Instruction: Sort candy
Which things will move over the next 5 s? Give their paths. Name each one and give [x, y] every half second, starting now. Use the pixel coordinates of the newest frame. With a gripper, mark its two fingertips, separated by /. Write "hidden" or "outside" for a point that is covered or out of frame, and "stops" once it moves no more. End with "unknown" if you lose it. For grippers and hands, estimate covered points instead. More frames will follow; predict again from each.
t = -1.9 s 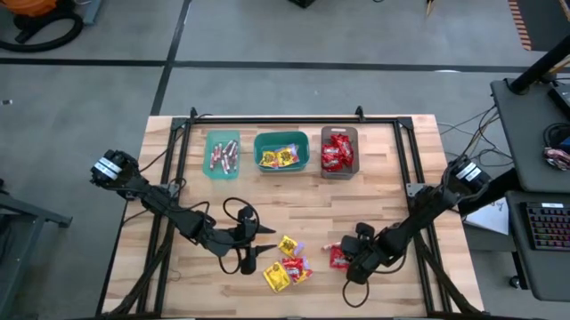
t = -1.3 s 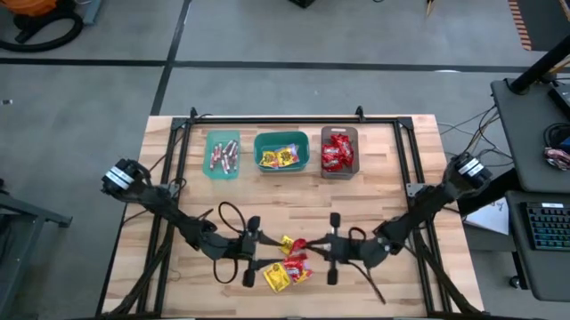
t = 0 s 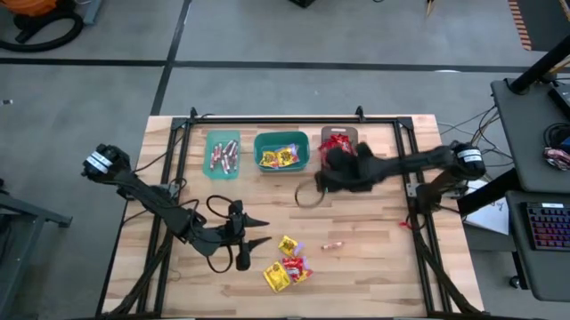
yellow and purple candy packet: [290, 246] [290, 246] [290, 246] [290, 246] [290, 245] [287, 239] [273, 209] [264, 159] [267, 154] [268, 157] [268, 159]
robot's left gripper: [269, 225]/[271, 237] [269, 225]/[271, 237] [271, 237]/[272, 249] [281, 238]/[282, 249] [283, 239]/[286, 249] [285, 240]/[285, 240] [263, 207]/[263, 207] [258, 154]/[258, 154] [262, 148]/[263, 149] [267, 165]/[272, 172] [263, 221]/[264, 230]
robot's right gripper: [335, 157]/[335, 157] [336, 136]/[339, 135] [323, 152]/[328, 148] [318, 186]/[323, 180] [318, 196]/[322, 190] [316, 197]/[320, 191] [315, 202]/[320, 197] [313, 204]/[318, 198] [313, 203]/[318, 198] [314, 226]/[316, 220] [335, 250]/[335, 243]

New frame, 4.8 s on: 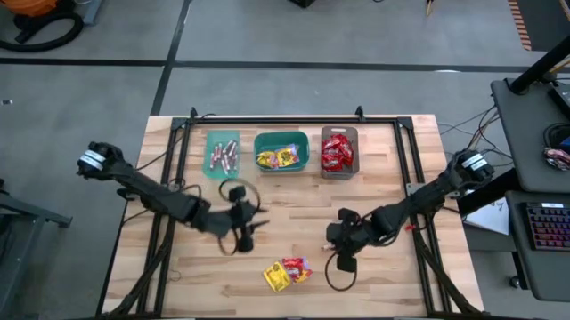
pink candy roll: [332, 246] hidden [318, 246] [306, 246] [293, 246] [286, 246] [285, 246] [276, 235] [248, 195] hidden hidden
robot's left gripper: [268, 210]/[270, 218] [259, 228]/[260, 236] [263, 240]/[264, 248] [269, 241]/[271, 249] [269, 241]/[271, 249] [278, 241]/[280, 251] [278, 245]/[280, 253] [277, 247]/[278, 248] [249, 196]/[249, 197] [218, 156]/[221, 158] [225, 157]/[231, 163]
robot's right gripper: [330, 249]/[330, 242] [335, 248]/[335, 242] [322, 248]/[322, 248] [290, 243]/[290, 243] [293, 243]/[293, 242] [292, 243]/[292, 243] [292, 243]/[292, 242] [292, 243]/[292, 242] [292, 238]/[292, 238] stops

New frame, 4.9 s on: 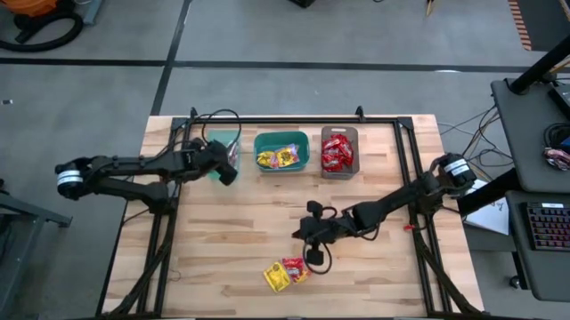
red candy packet: [293, 266] [293, 266] [293, 266] [293, 266] [289, 262] hidden hidden hidden [332, 138] stops
yellow and purple candy packet: [300, 270] [300, 270] [300, 270] [300, 270] hidden hidden hidden [307, 256] stops
robot's left gripper: [221, 153]/[227, 158] [242, 193]/[245, 201] [247, 243]/[248, 254] [252, 252]/[253, 262] [253, 252]/[253, 262] [253, 252]/[254, 262] [253, 251]/[254, 261] [255, 246]/[256, 256] [257, 244]/[258, 254] [259, 248]/[260, 258] [258, 253]/[259, 263]
robot's right gripper: [293, 236]/[293, 236] [302, 260]/[302, 260] [303, 275]/[303, 275] [296, 272]/[297, 261] [293, 265]/[295, 255] [293, 258]/[293, 258] [294, 228]/[294, 227] [331, 147]/[331, 147] [335, 131]/[336, 130] [333, 133]/[334, 132] [331, 137]/[337, 132]

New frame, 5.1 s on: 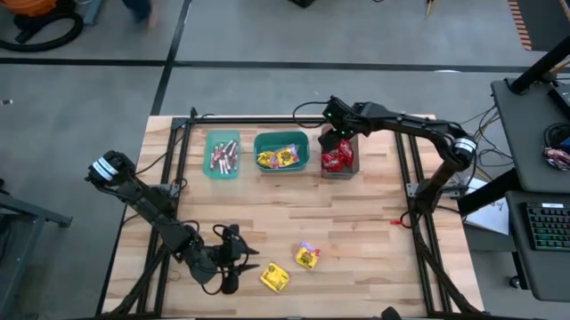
yellow candy packet: [274, 277] [275, 277] [275, 278] [275, 276] [273, 263] [271, 251] [271, 238] [273, 225] [275, 212] [279, 172] [281, 148]
robot's left gripper: [258, 255]/[258, 265] [261, 268]/[261, 279] [270, 274]/[269, 290] [269, 274]/[268, 284] [269, 273]/[269, 274] [263, 256]/[263, 256] [262, 244]/[262, 244] [265, 238]/[265, 239] [257, 223]/[258, 233] [248, 211]/[251, 220] [250, 212]/[253, 221]
robot's right gripper: [332, 137]/[339, 132] [334, 160]/[341, 154] [335, 205]/[341, 197] [338, 224]/[343, 215] [325, 244]/[327, 235] [304, 252]/[303, 243] [281, 241]/[280, 230] [273, 236]/[273, 234] [275, 214]/[275, 214] [284, 150]/[284, 150] [282, 150]/[283, 150]

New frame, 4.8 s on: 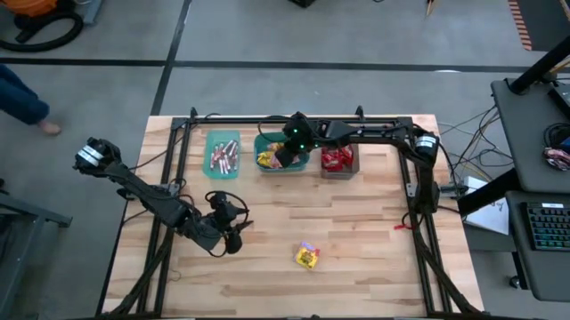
yellow and purple candy packet: [307, 256] [307, 256] [307, 256] [307, 256] [307, 256] [307, 256] [307, 256] [305, 255] [283, 210] [267, 158] [270, 150]
robot's left gripper: [249, 211]/[253, 220] [250, 212]/[253, 221] [250, 212]/[254, 221] [260, 226]/[262, 235] [272, 238]/[274, 248] [286, 253]/[287, 267] [299, 251]/[300, 264] [298, 254]/[298, 256] [277, 229]/[277, 229] [258, 156]/[258, 156] [257, 148]/[260, 152]
robot's right gripper: [283, 149]/[283, 149] [282, 149]/[285, 147] [284, 148]/[289, 143] [295, 205]/[297, 197] [316, 250]/[316, 240] [317, 258]/[318, 249] [314, 259]/[316, 250] [312, 261]/[314, 252] [316, 258]/[317, 248] [313, 240]/[316, 231] [313, 238]/[316, 229]

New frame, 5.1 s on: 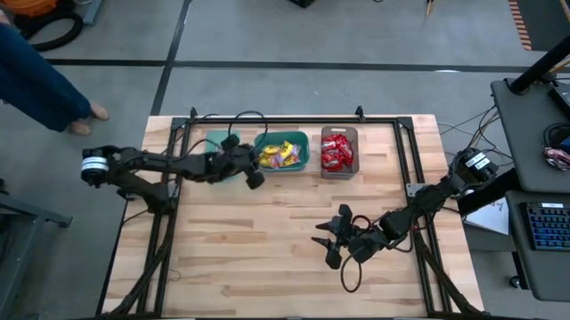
robot's left gripper: [257, 151]/[261, 156] [246, 200]/[247, 205] [228, 218]/[227, 224] [229, 200]/[229, 205] [216, 193]/[216, 193] [219, 183]/[219, 184] [221, 186]/[221, 187] stops
robot's right gripper: [312, 237]/[315, 228] [306, 234]/[308, 223] [314, 222]/[315, 210] [319, 197]/[320, 187] [327, 195]/[328, 184] [352, 176]/[356, 165] [367, 153]/[372, 146] stops

